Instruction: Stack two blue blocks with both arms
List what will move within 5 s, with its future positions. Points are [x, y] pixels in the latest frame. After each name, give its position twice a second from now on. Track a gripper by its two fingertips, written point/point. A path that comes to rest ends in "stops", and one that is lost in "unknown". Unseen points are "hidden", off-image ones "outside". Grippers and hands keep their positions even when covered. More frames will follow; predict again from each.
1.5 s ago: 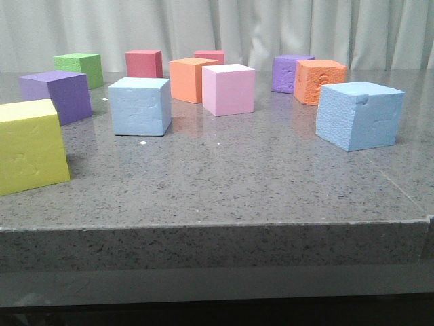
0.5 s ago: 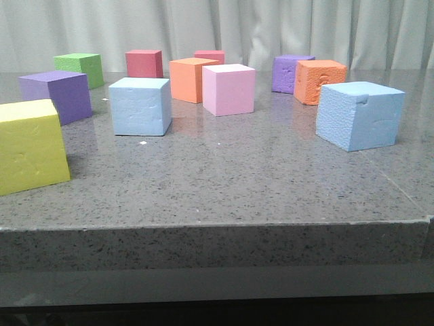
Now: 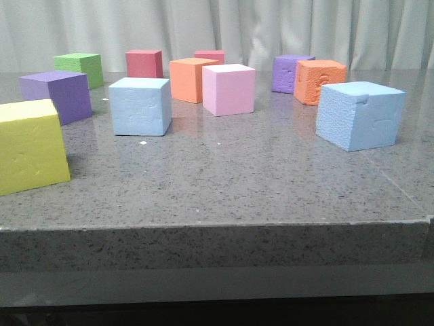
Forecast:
chipped blue foam block: [360, 115] [360, 115] [360, 115] [360, 115] [360, 115] [360, 115] [360, 115] [360, 115] [359, 113] [332, 99] [239, 121]
robot's right gripper: outside outside outside outside outside outside outside [326, 44]/[378, 49] [320, 83]/[367, 87] [294, 50]/[333, 54] [176, 73]/[221, 74]

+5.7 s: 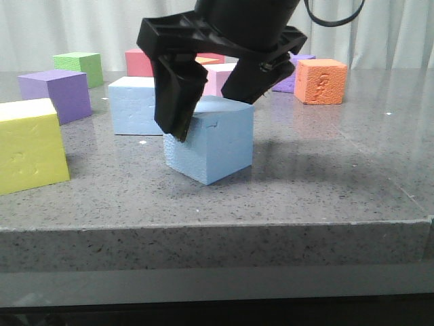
light blue foam block: [140, 106] [140, 106] [140, 106] [140, 106] [140, 106] [140, 106] [140, 106] [139, 106] [136, 84] [154, 35] [185, 20]
robot's left gripper: outside outside outside outside outside outside [113, 10]/[160, 14] [129, 59]/[174, 62] [135, 50]/[165, 52] outside outside
robot's right gripper: [158, 99]/[214, 97] outside outside outside outside stops

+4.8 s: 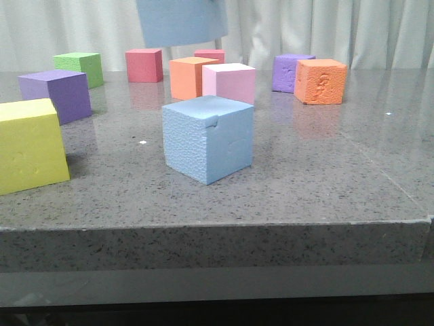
light blue foam block: [182, 12] [189, 32] [197, 53] [200, 71] stops
robot's left gripper: outside outside outside [191, 6]/[237, 2] [186, 8]/[237, 4] [185, 8]/[237, 4] outside outside outside outside outside

